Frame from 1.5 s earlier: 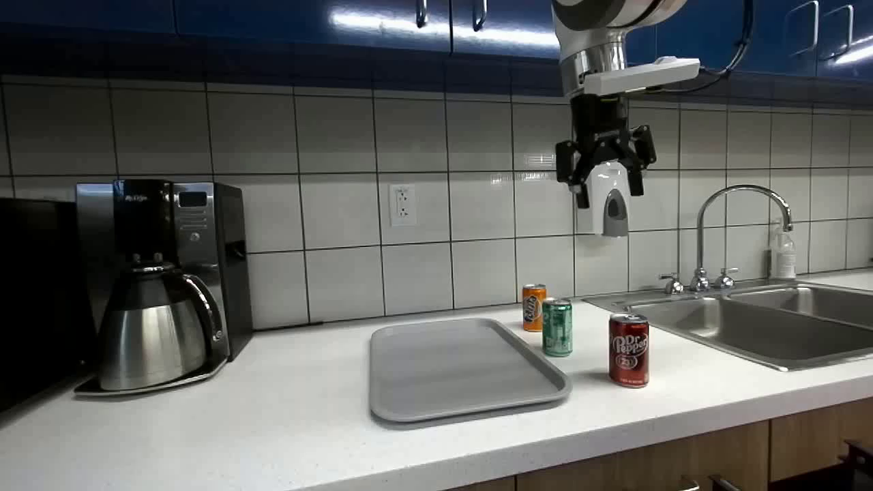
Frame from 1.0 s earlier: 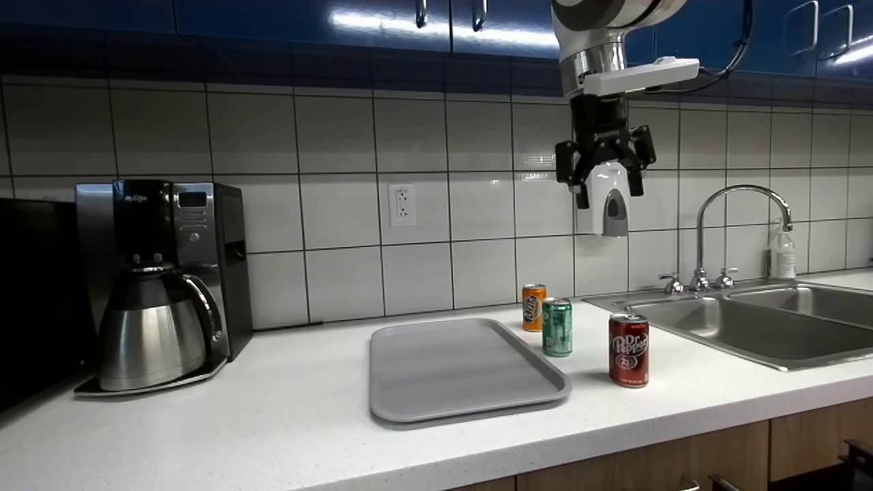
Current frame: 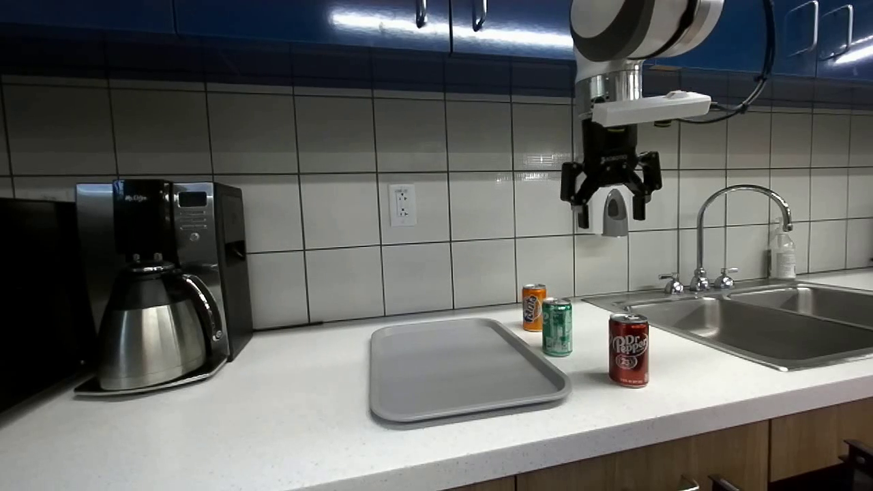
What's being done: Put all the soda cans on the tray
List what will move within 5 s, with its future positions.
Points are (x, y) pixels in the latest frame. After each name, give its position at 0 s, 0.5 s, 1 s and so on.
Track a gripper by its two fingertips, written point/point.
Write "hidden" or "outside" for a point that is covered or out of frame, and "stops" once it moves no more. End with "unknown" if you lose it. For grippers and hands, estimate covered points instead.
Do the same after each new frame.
gripper: (636, 219)/(587, 227) (640, 238)/(591, 244) (636, 261)/(588, 265) (640, 273)/(594, 278) (649, 292)/(603, 298) (659, 308)/(613, 314) (656, 319)/(612, 328) (648, 332)/(605, 341) (641, 338)/(602, 347) (634, 342)/(606, 348) (634, 342)/(606, 348)

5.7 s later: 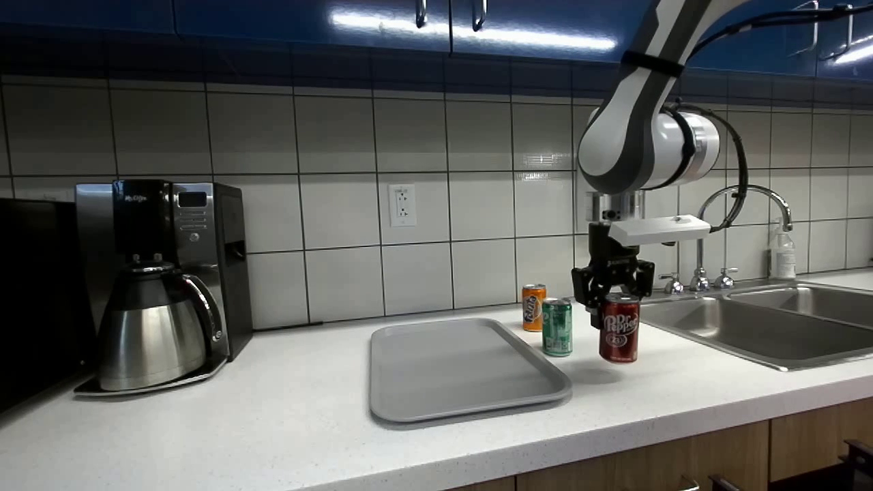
red Dr Pepper can: (619, 329) (597, 316) (576, 305) (556, 309) (536, 314) (528, 324) (524, 337) (521, 350) stops
gripper: (626, 321)/(599, 327) (608, 305)/(582, 311) (582, 297)/(556, 302) (562, 297)/(538, 302) (541, 305)/(518, 311) (524, 314)/(503, 322) (520, 328)/(499, 336) (523, 339)/(503, 349) (525, 341)/(504, 353) (526, 331)/(498, 348) (521, 318)/(493, 333)

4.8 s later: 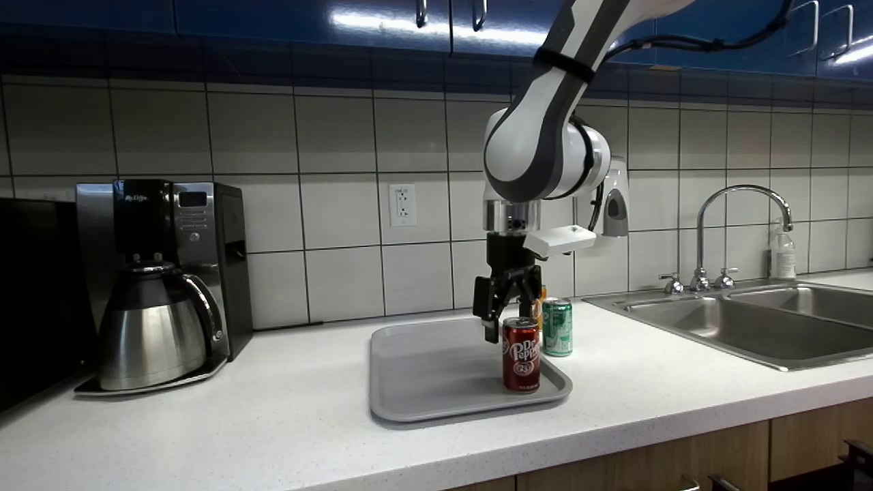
gripper: (523, 325)/(495, 341) (524, 308)/(496, 322) (533, 292)/(504, 304) (546, 284)/(516, 295) (563, 282)/(531, 293) (583, 281)/(550, 292) (594, 283)/(560, 294) (594, 291)/(561, 301) (586, 296)/(554, 307) (577, 299)/(545, 310) (573, 304)/(541, 315)

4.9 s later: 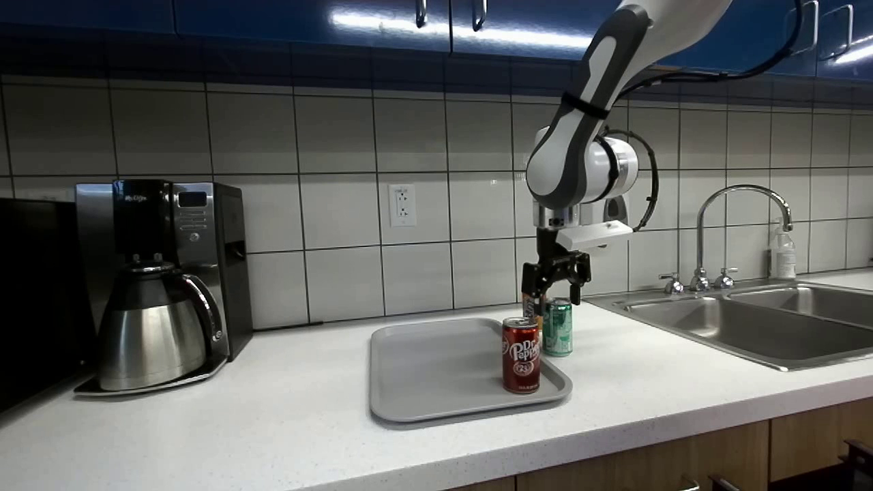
green soda can: (557, 327) (557, 327) (557, 327) (556, 326) (553, 319) (546, 307) (531, 306) (517, 306) (507, 309) (504, 315) (507, 323)
gripper: (573, 303)/(541, 314) (571, 308)/(540, 319) (564, 314)/(543, 322) (564, 314)/(543, 321) (562, 306)/(541, 314) (554, 295)/(533, 302) (540, 294)/(519, 301) (526, 294)/(505, 301) (513, 295)/(492, 303) (513, 302)/(492, 310) (516, 311)/(495, 319)

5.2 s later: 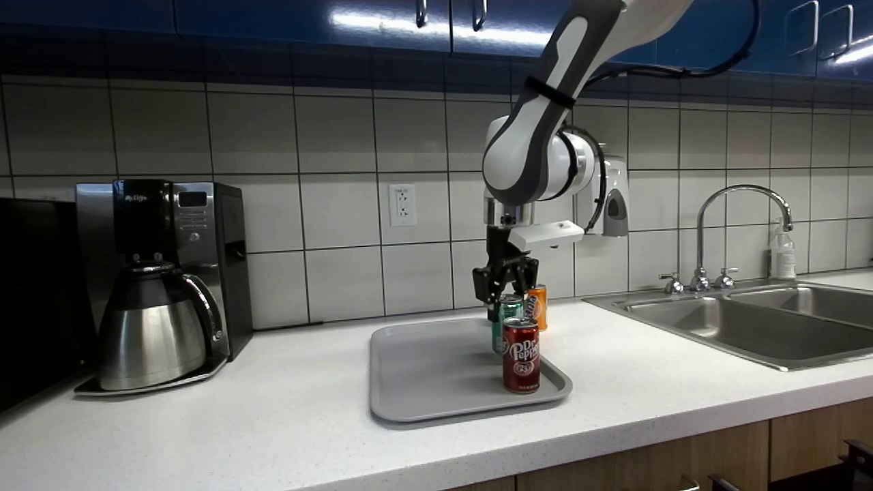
gripper: (516, 312)/(495, 320) (521, 306)/(490, 318) (520, 296)/(489, 308) (523, 280)/(492, 291) (536, 272)/(504, 281) (543, 270)/(510, 279) (542, 271)/(509, 280) (541, 269)/(508, 278) (554, 273)/(521, 282) (559, 275)/(526, 283) (562, 278)/(530, 286)

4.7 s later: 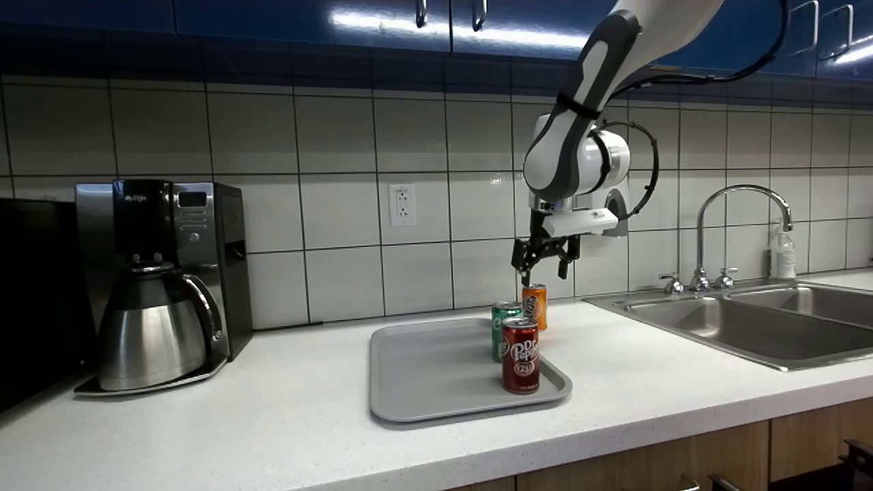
orange soda can: (535, 308) (535, 308) (535, 308) (535, 308) (535, 308) (535, 308) (535, 307) (532, 305) (527, 301) (516, 296) (503, 291)
gripper: (560, 277)/(528, 285) (563, 279)/(530, 287) (560, 284)/(528, 293) (557, 288)/(526, 296) (555, 291)/(524, 300) (550, 296)/(525, 304) (546, 298)/(525, 304) (543, 297)/(523, 303) (538, 292)/(518, 298) (526, 286)/(505, 292) (513, 282)/(493, 287)

